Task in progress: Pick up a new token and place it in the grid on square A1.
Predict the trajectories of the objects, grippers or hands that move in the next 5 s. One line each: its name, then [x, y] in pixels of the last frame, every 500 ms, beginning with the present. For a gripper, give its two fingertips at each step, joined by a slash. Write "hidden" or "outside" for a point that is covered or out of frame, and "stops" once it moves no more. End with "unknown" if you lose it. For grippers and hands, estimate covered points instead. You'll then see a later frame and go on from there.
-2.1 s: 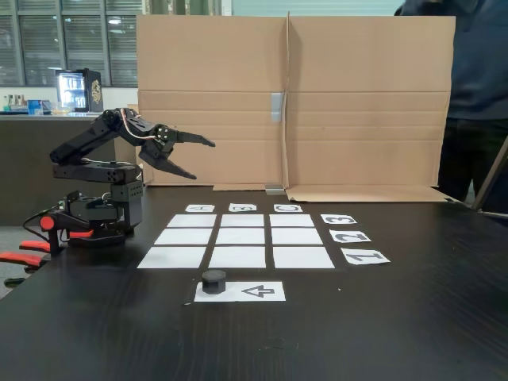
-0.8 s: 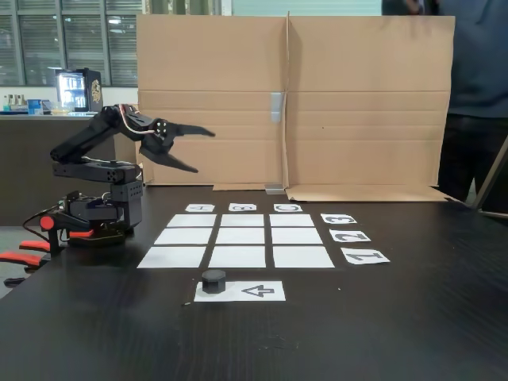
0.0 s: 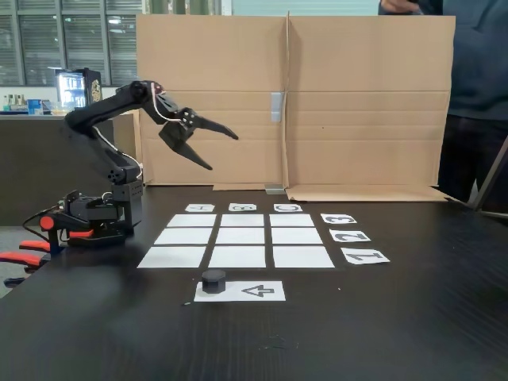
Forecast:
black robot gripper: [212, 169]/[238, 139] [215, 192]/[252, 167] [206, 218]/[245, 197] [202, 240]/[243, 225] [199, 262]/[241, 252] [197, 274]/[240, 267] [195, 281]/[238, 280] [196, 280]/[236, 282] [197, 280]/[235, 283] [198, 280]/[233, 283] [198, 280]/[229, 283]

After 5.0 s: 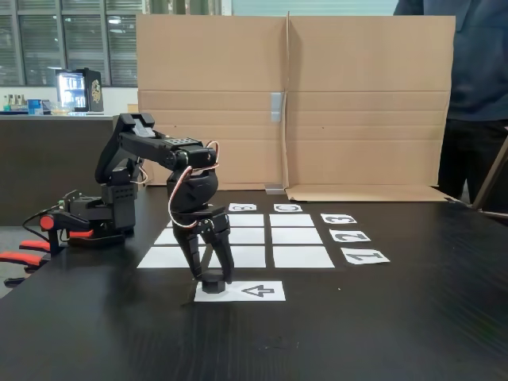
black octagonal token: [214, 282] [214, 282] [212, 281] [209, 281] [212, 263] [221, 221] [214, 181] [193, 185] [185, 211] [174, 225] [169, 234]
black robot gripper: [198, 280]/[229, 283] [199, 280]/[229, 282] [199, 280]/[227, 282] [198, 280]/[221, 281] [201, 263]/[223, 263] [210, 221]/[234, 219] [204, 183]/[227, 177] [183, 187]/[205, 181] [174, 213]/[196, 209] [164, 226]/[186, 224] [158, 235]/[180, 233]

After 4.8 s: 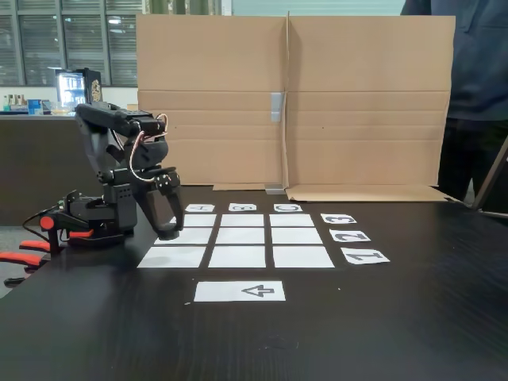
black octagonal token: [168, 231] [170, 238] [171, 244] [172, 248] stops
black robot gripper: [157, 233]/[179, 230] [158, 238]/[181, 237] [160, 244]/[182, 243] [160, 247]/[183, 247] [158, 248]/[181, 248] [156, 249]/[180, 249] [157, 250]/[192, 246] [161, 236]/[198, 231] [177, 202]/[207, 189] [192, 168]/[216, 146] [208, 134]/[225, 104]

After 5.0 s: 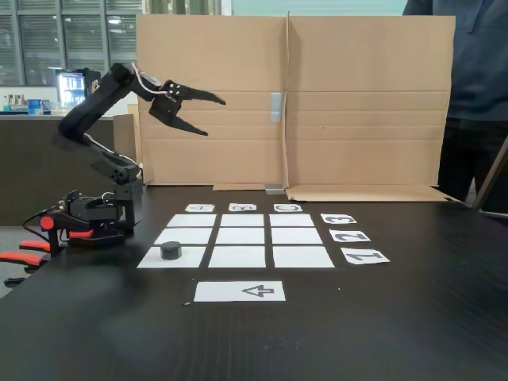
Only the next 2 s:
black robot gripper: [208, 134]/[225, 104] [204, 143]/[219, 110] [202, 142]/[213, 108] stops

